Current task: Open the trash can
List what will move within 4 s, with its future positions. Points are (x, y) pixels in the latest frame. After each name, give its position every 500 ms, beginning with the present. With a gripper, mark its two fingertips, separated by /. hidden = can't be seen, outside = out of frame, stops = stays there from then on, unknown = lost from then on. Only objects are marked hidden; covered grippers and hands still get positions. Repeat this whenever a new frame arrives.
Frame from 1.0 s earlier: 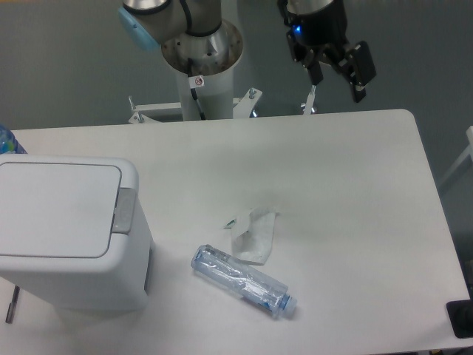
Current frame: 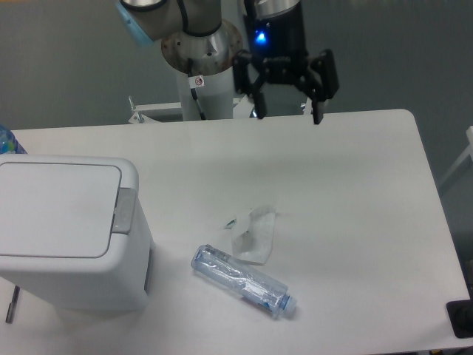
white trash can lid: (56, 210) (56, 210) (56, 210) (56, 210) (56, 210) (56, 210) (41, 195) (1, 159) hidden
gripper: (317, 120)/(264, 117) (269, 149)/(211, 152) (213, 199)/(151, 200) (207, 211)/(148, 211) (201, 217)/(143, 216) (192, 224)/(136, 221) (189, 224)/(133, 220) (188, 224)/(133, 220) (204, 217)/(143, 216)

